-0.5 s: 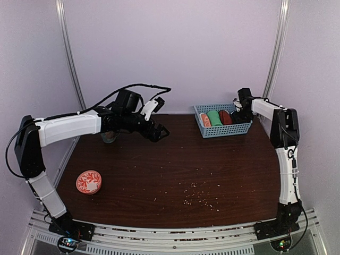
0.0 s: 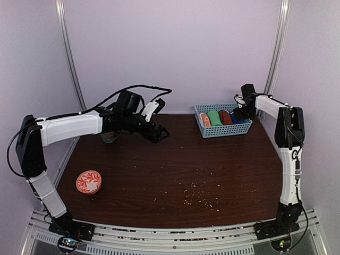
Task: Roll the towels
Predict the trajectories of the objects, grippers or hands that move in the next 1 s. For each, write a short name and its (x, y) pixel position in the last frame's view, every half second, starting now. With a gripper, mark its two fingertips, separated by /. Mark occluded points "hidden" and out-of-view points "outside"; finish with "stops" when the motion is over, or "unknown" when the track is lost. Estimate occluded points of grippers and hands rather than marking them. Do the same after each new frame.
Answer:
robot's left gripper: (156, 125)/(169, 135) (145, 121)/(161, 131) (120, 81)/(141, 88)
robot's right gripper: (237, 118)/(246, 116) (239, 102)/(249, 100) (255, 78)/(273, 79)

